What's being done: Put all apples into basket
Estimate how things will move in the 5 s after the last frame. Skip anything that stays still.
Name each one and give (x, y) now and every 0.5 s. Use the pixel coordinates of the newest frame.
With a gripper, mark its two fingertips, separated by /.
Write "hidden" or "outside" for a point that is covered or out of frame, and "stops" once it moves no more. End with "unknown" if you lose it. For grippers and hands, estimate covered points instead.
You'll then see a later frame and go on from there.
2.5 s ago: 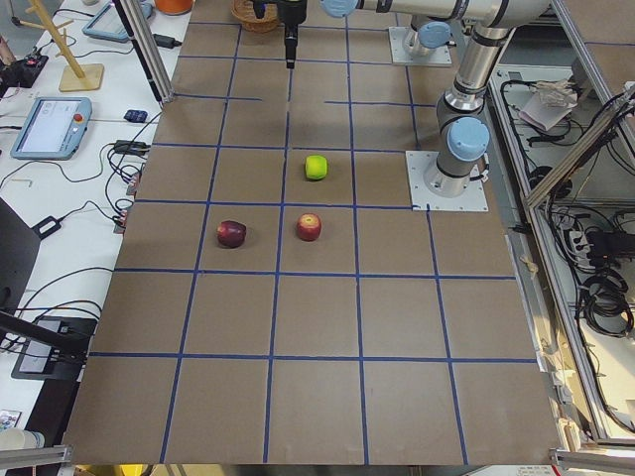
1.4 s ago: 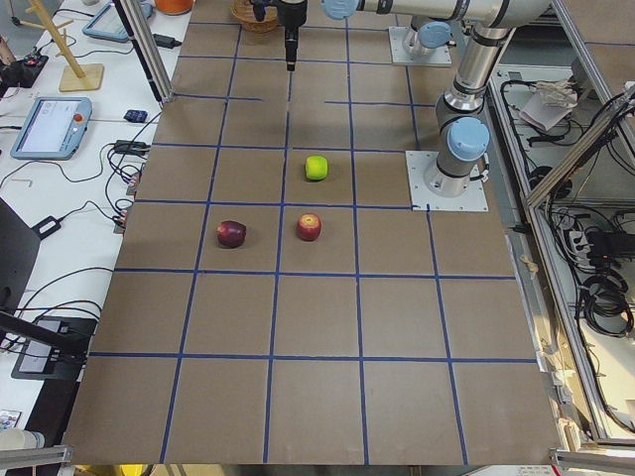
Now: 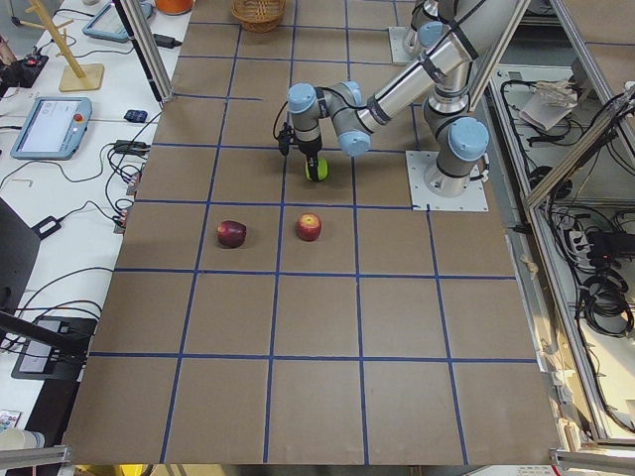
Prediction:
green apple: (316, 168) (308, 142) (299, 117) (292, 94) (292, 94) (292, 94) (292, 94) (292, 94) (290, 91) (277, 70) (270, 59)
red-yellow apple: (309, 227) (309, 227) (309, 227) (309, 227) (309, 227) (309, 227) (309, 227) (309, 227) (306, 222) (289, 190) (279, 147)
robot's left gripper: (316, 180)/(315, 161) (303, 152)/(298, 135) (298, 103)/(290, 88) (295, 100)/(288, 84) (277, 93)/(270, 74) (268, 133)/(269, 112) (283, 194)/(287, 169) (303, 230)/(307, 205) (310, 238)/(314, 216) (294, 219)/(296, 200) (279, 155)/(277, 138)
robot's right gripper: outside outside outside outside (311, 5)/outside (304, 34)/(300, 22) (301, 74)/(292, 61) (297, 89)/(288, 76) (298, 98)/(289, 86) (289, 93)/(282, 83) (263, 38)/(261, 26)

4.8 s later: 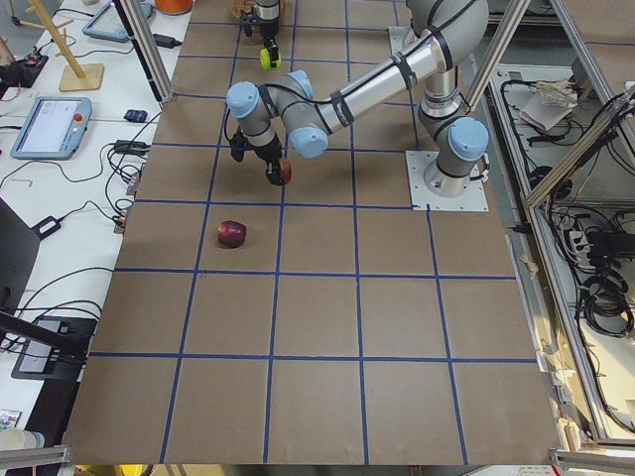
red-yellow apple: (280, 172) (278, 114) (282, 102) (287, 99) hidden hidden hidden (290, 97) (286, 91) (283, 85) (281, 79)
dark red apple: (231, 234) (231, 234) (231, 234) (231, 234) (231, 234) (231, 234) (232, 235) (232, 235) (236, 208) (240, 181) (246, 154)
robot's left gripper: (282, 185)/(283, 167) (280, 122)/(276, 108) (296, 99)/(291, 87) (288, 98)/(281, 81) (262, 116)/(257, 97) (237, 169)/(238, 145) (216, 221)/(225, 198) (222, 246)/(229, 223) (225, 247)/(232, 225) (226, 218)/(233, 200) (242, 162)/(245, 146)
robot's right gripper: (275, 70)/(270, 58) (258, 7)/outside outside outside outside outside (261, 21)/(262, 9) (275, 72)/(280, 59) (286, 95)/(291, 82) (290, 102)/(295, 90) (277, 79)/(283, 69)

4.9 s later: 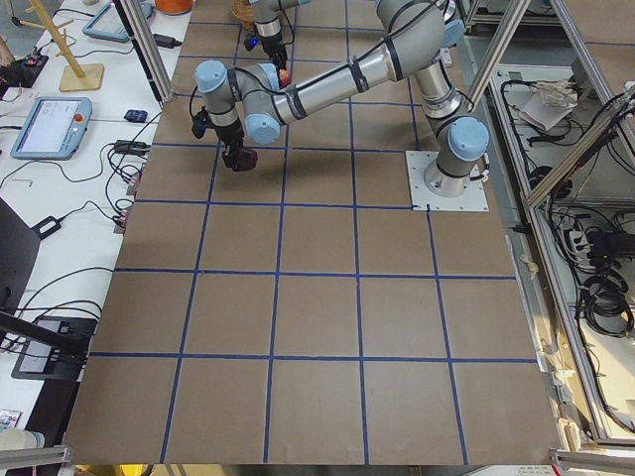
dark red apple: (243, 159) (264, 129) (284, 99) (290, 90) (289, 91) (288, 92) (288, 92) (288, 92) (286, 89) (281, 81) (270, 41)
robot's left gripper: (238, 170)/(242, 153) (262, 121)/(260, 106) (287, 101)/(284, 89) (283, 93)/(279, 77) (287, 84)/(286, 67) (302, 72)/(300, 53) stops
robot's right gripper: (280, 87)/(286, 77) (261, 22)/(267, 12) outside (263, 2)/outside outside (263, 9)/outside (283, 59)/(277, 47) (294, 84)/(286, 73) (292, 99)/(284, 87) (285, 98)/(279, 88) (269, 40)/(266, 29)

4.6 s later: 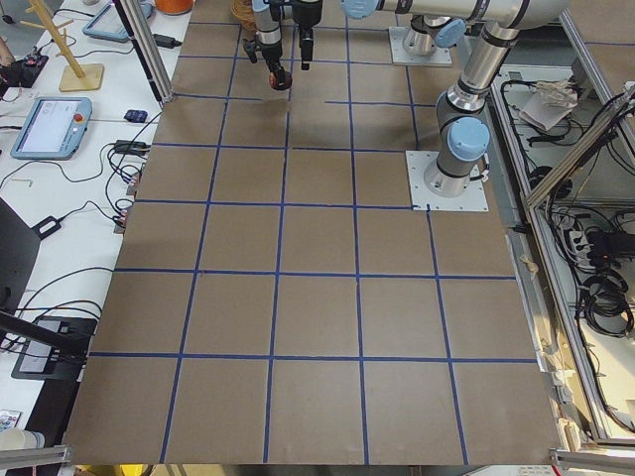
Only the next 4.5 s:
dark red apple: (280, 79) (267, 26) (261, 5) (261, 9) (257, 9) (252, 8) stops
robot's right gripper: (282, 91)/(276, 81) (267, 21)/(265, 9) outside (258, 10)/outside (262, 3)/outside outside outside outside outside outside

